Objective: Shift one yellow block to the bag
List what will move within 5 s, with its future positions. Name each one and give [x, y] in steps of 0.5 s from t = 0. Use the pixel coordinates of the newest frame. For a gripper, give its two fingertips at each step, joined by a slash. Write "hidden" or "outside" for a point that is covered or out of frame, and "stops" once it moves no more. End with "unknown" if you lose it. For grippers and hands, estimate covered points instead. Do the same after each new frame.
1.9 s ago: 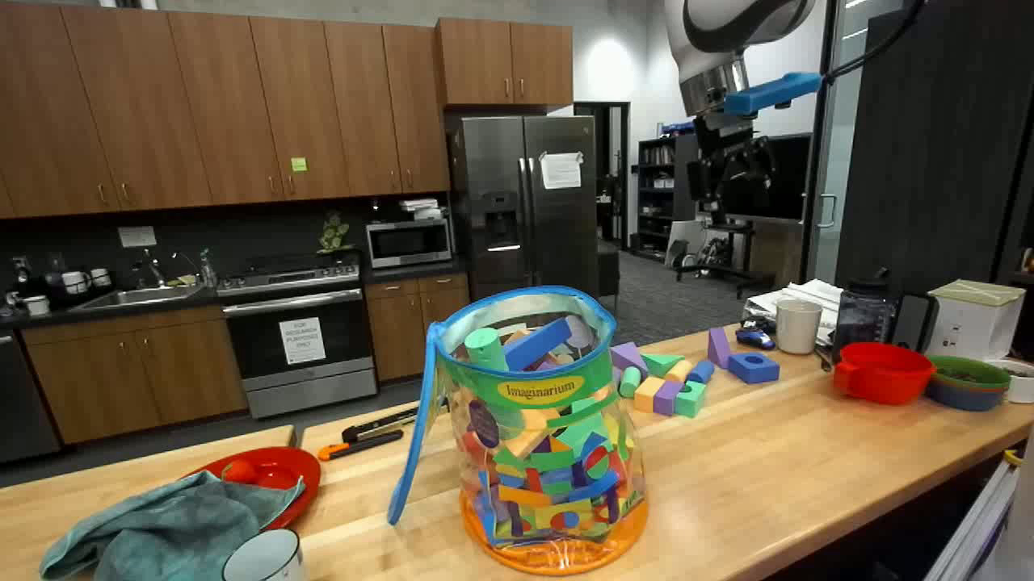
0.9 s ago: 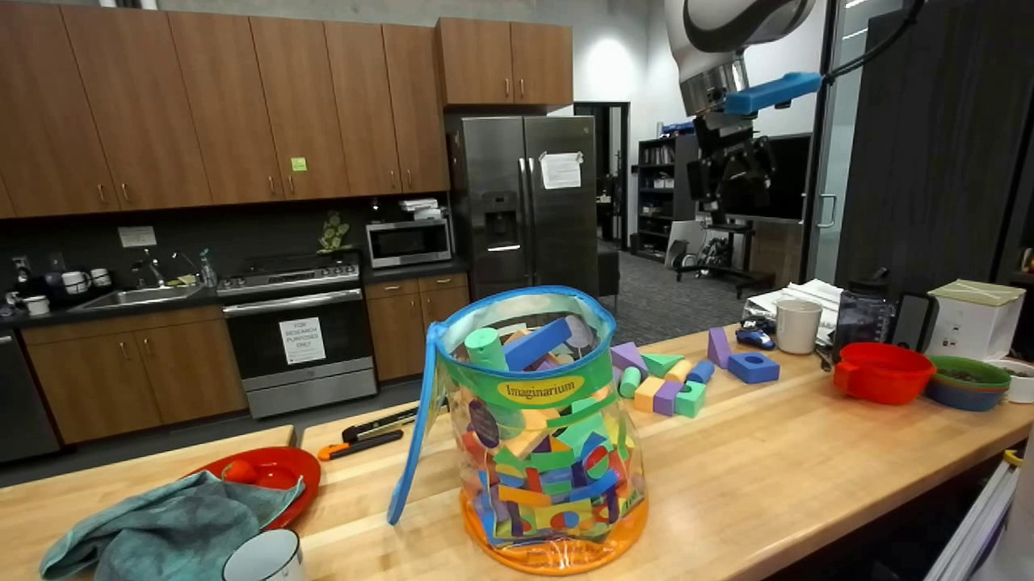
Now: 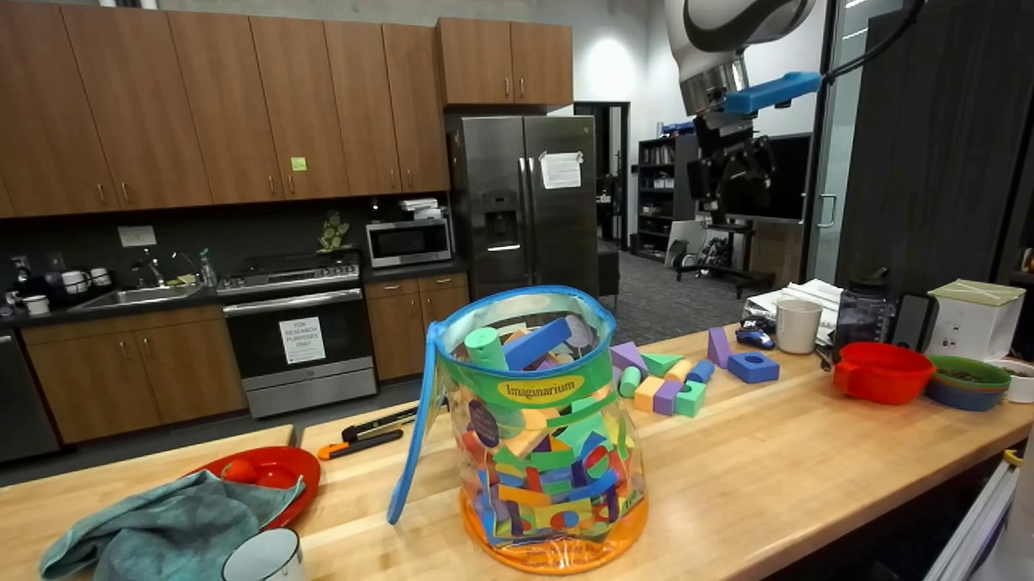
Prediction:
gripper: [762, 208]/[723, 225] [767, 215]/[727, 231] [762, 204]/[722, 214] [761, 205]/[721, 215] [727, 242]/[689, 251] [708, 283]/[672, 291] [706, 279]/[671, 287] [702, 327]/[663, 336] [704, 362]/[663, 372] [691, 356]/[650, 363] [691, 349]/[652, 355]

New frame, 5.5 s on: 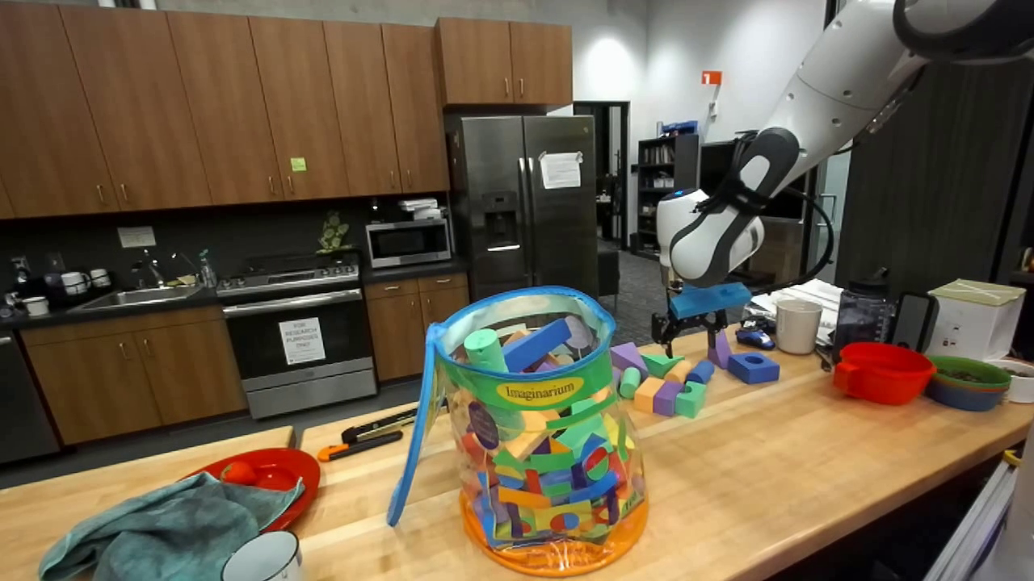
gripper: [710, 347]/[672, 356] [715, 349]/[676, 361] [715, 347]/[676, 360] [722, 355]/[683, 370] [737, 363]/[696, 381] [738, 363]/[696, 381] [721, 376]/[678, 389] [703, 382]/[661, 390] [698, 377]/[658, 384] [704, 372]/[663, 378] [710, 365]/[670, 370]

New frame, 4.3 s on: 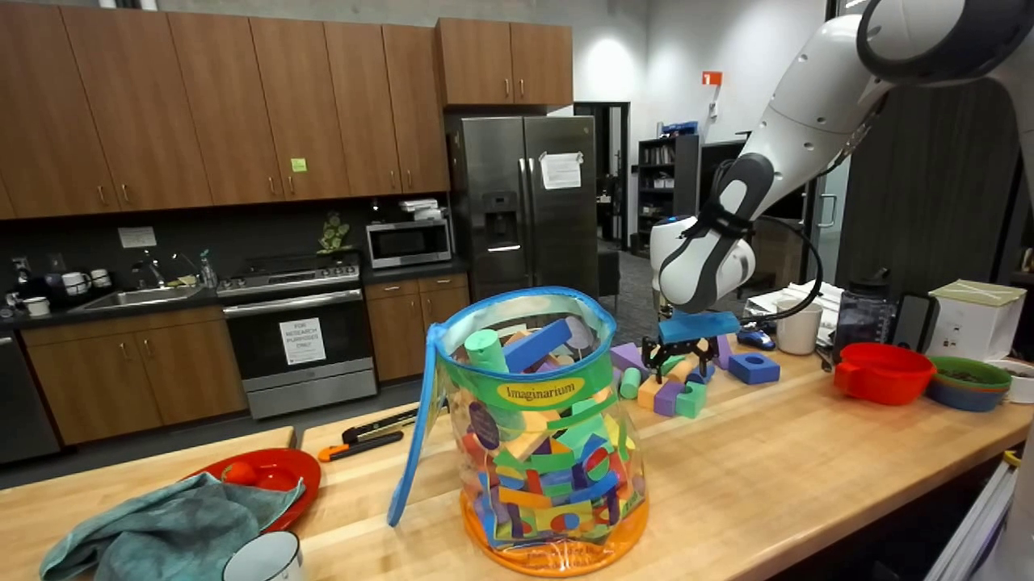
gripper: [701, 374]/[661, 381] [710, 367]/[670, 372] [710, 365]/[670, 371] [712, 365]/[672, 370] [714, 362]/[674, 368] [689, 368]/[651, 370] [676, 381]/[637, 380] [672, 378]/[634, 375] [675, 365]/[638, 362] [687, 360]/[651, 356] [682, 366]/[660, 365]

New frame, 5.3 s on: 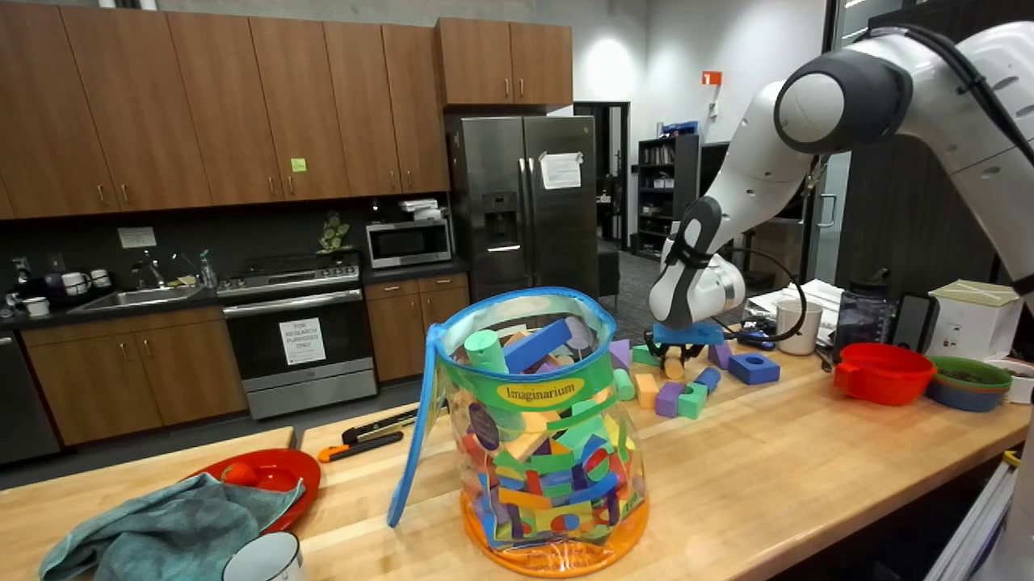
yellow cylinder block: [674, 366] [695, 360] [697, 352] [678, 338] [666, 320] [657, 303] [659, 285] [657, 264] [659, 265] [650, 278] [623, 276]
blue cylinder block: [706, 382] [723, 389] [745, 396] [771, 405] [785, 410] [791, 413] [794, 415] stops
gripper: [680, 366]/[664, 365] [713, 362]/[697, 367] [704, 351]/[688, 357] [685, 338]/[668, 343] [673, 322]/[655, 328] [664, 303]/[646, 308] [665, 288]/[647, 294] [659, 266]/[641, 272] [658, 267]/[639, 274] [648, 281]/[630, 289] [617, 281]/[598, 287]

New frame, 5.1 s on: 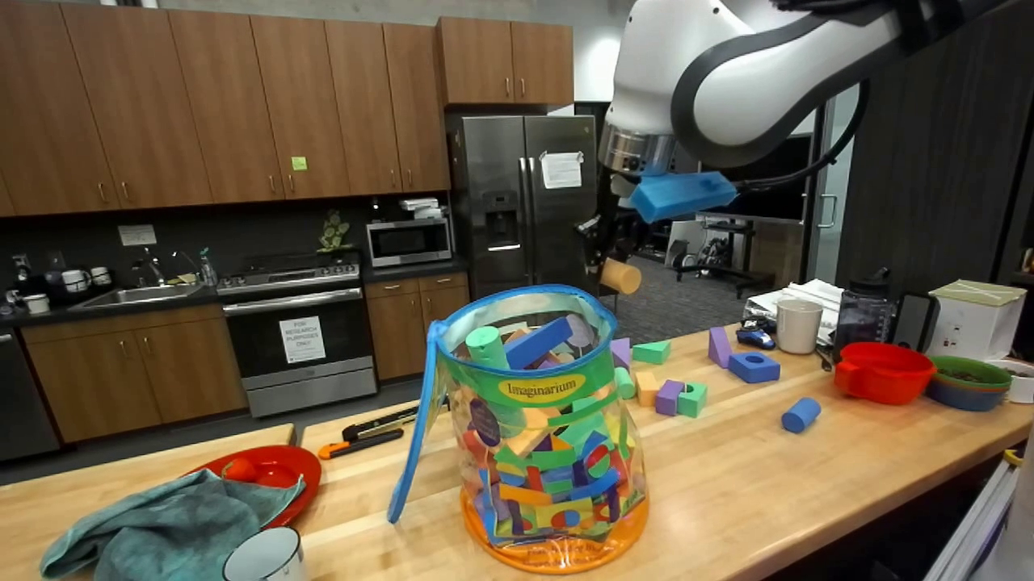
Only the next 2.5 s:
yellow cylinder block: [619, 276] [588, 274] hidden hidden hidden hidden
gripper: [613, 278]/[594, 284] [582, 275]/[562, 276] [556, 310]/[535, 309] [562, 306]/[523, 297] [561, 256]/[525, 235] [611, 241]/[578, 221]

